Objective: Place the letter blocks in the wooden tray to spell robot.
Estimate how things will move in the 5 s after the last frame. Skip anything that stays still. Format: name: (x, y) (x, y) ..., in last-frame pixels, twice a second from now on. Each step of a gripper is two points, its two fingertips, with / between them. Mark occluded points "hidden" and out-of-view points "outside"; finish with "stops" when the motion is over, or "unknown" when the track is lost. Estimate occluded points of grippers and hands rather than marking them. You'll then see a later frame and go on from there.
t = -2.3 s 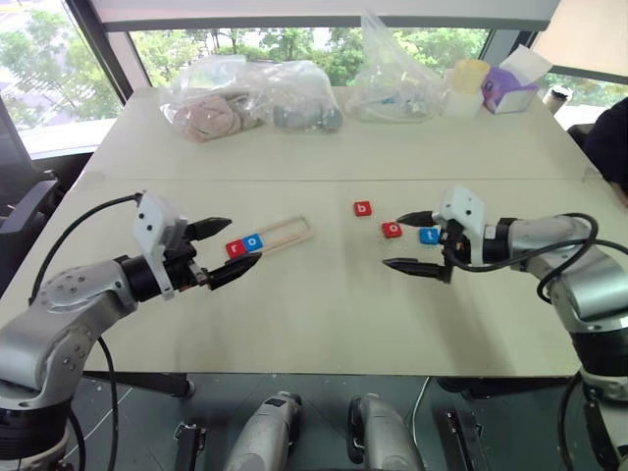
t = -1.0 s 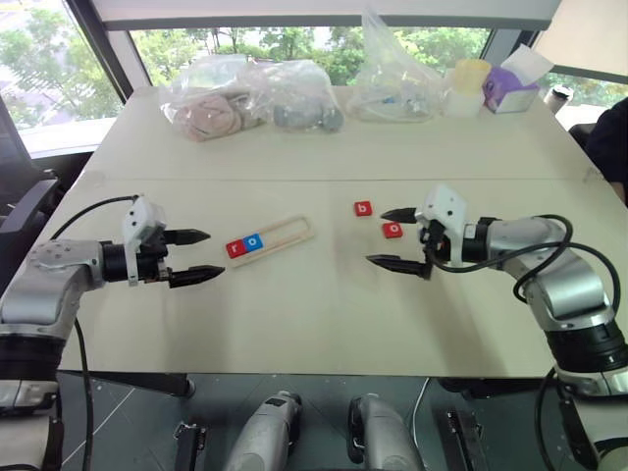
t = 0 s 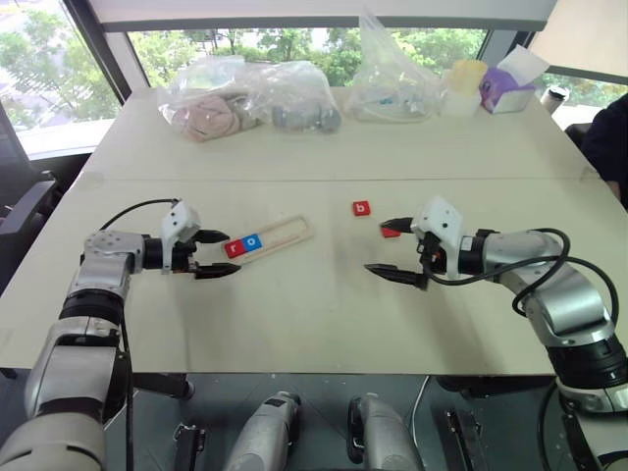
wooden tray: (268, 241) (270, 241) (274, 243) (295, 251) (326, 262) (343, 268) (342, 268) (338, 268) (336, 268) (334, 268) (329, 269)
red letter r block: (234, 248) (238, 247) (242, 248) (262, 253) (291, 260) (309, 264) (308, 264) (302, 265) (299, 265) (297, 265) (293, 266)
blue letter o block: (251, 242) (255, 241) (260, 243) (280, 250) (310, 259) (327, 264) (325, 264) (319, 265) (317, 265) (315, 265) (310, 265)
red letter b block: (362, 208) (363, 208) (364, 208) (364, 208) (365, 208) (365, 208) (363, 208) (356, 207) (354, 207) (351, 207) (347, 207)
left gripper: (231, 237)/(242, 267) (235, 236)/(248, 266) (241, 237)/(253, 266) (262, 242)/(271, 271) (293, 249)/(299, 280) (311, 249)/(314, 285) (310, 250)/(313, 286) (297, 221)/(307, 261) (272, 217)/(291, 257) (259, 220)/(282, 260) (259, 222)/(283, 261)
right gripper: (379, 224)/(363, 266) (380, 223)/(364, 263) (381, 223)/(365, 264) (383, 225)/(366, 265) (385, 226)/(368, 266) (387, 227)/(369, 266) (386, 226)/(367, 266) (371, 203)/(343, 231) (370, 198)/(342, 216) (370, 198)/(343, 211) (363, 199)/(334, 209)

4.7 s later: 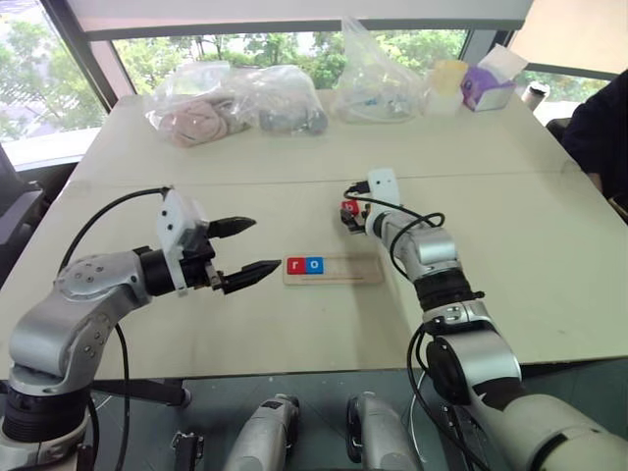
red letter b block: (350, 207) (344, 207) (341, 206) (415, 236) (411, 264) (414, 266) (416, 267) (415, 266) (389, 261) (335, 259) (331, 262)
left gripper: (257, 222)/(282, 261) (260, 222)/(285, 261) (261, 214)/(286, 252) (269, 228)/(289, 271) (271, 226)/(289, 269) (263, 229)/(282, 270) (259, 226)/(279, 268) (255, 224)/(277, 266) (253, 227)/(276, 270) (250, 238)/(270, 282) (248, 238)/(269, 283)
right gripper: (369, 198)/(341, 209) (359, 200)/(330, 209) (349, 206)/(333, 212) (423, 235)/(406, 241) (420, 261)/(401, 267) (422, 227)/(394, 263) (412, 245)/(407, 284) (410, 255)/(408, 281) (386, 251)/(385, 271) (331, 248)/(333, 269) (326, 250)/(328, 273)

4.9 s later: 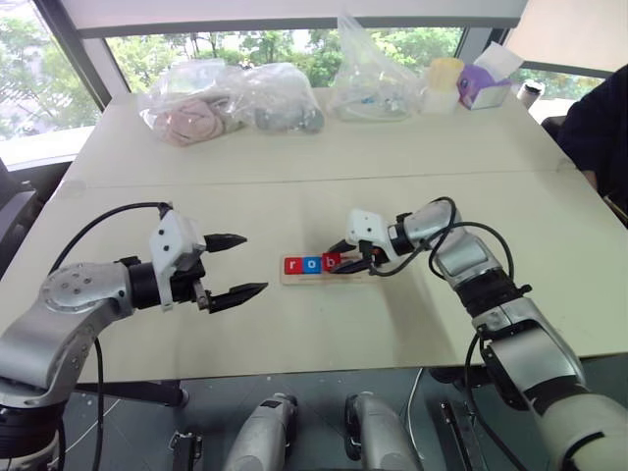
red letter o block: hidden hidden (378, 227) hidden hidden hidden hidden (373, 226) (388, 234) (409, 252) (424, 266)
left gripper: (248, 238)/(269, 284) (248, 238)/(269, 282) (248, 236)/(270, 280) (249, 236)/(270, 280) (251, 236)/(271, 280) (253, 235)/(273, 279) (253, 234)/(274, 279) (254, 234)/(275, 278) (257, 234)/(277, 277) (261, 234)/(281, 277) (263, 233)/(283, 277)
right gripper: (327, 251)/(329, 272) (325, 245)/(327, 276) (333, 207)/(327, 246) (343, 206)/(333, 245) (341, 215)/(332, 254) (350, 216)/(338, 249) (368, 216)/(348, 239) (386, 216)/(359, 229) (395, 224)/(376, 235) (412, 229)/(390, 251) (430, 231)/(404, 264)

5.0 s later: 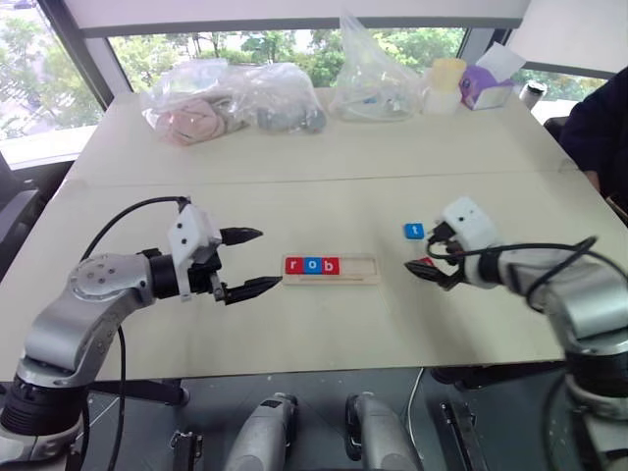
red letter o block: (424, 266) (424, 267) (417, 264) (409, 259) (400, 255) (365, 256) (351, 261) stops
right gripper: (430, 231)/(404, 264) (428, 236)/(424, 275) (419, 239)/(419, 274) (408, 243)/(409, 270) (397, 246)/(398, 266) (361, 247)/(364, 267) (348, 251)/(350, 272) (346, 248)/(349, 273) (348, 236)/(353, 274) (351, 236)/(352, 276) (347, 231)/(348, 272)

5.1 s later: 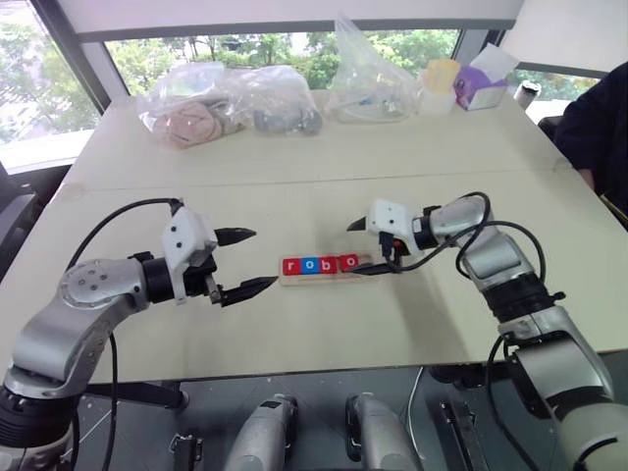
blue letter t block: hidden hidden hidden hidden (407, 231) (405, 230) (406, 231) (404, 270) stops
right gripper: (346, 230)/(347, 271) (366, 220)/(362, 259) (357, 223)/(355, 262) (371, 216)/(365, 253) (416, 194)/(390, 217) (414, 217)/(387, 231) (415, 230)/(397, 234) (413, 269)/(395, 273) (415, 252)/(381, 266) (416, 253)/(402, 285) (408, 255)/(403, 287)

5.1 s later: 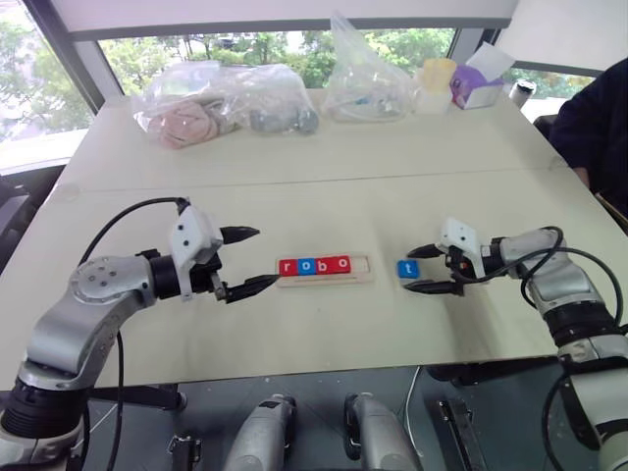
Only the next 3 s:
blue letter t block: (407, 269) (378, 252) (366, 261) stops
right gripper: (406, 255)/(402, 287) (377, 242)/(375, 263) (365, 251)/(365, 271) (361, 251)/(361, 276) (373, 240)/(371, 275) (393, 234)/(383, 268) (391, 236)/(380, 272)

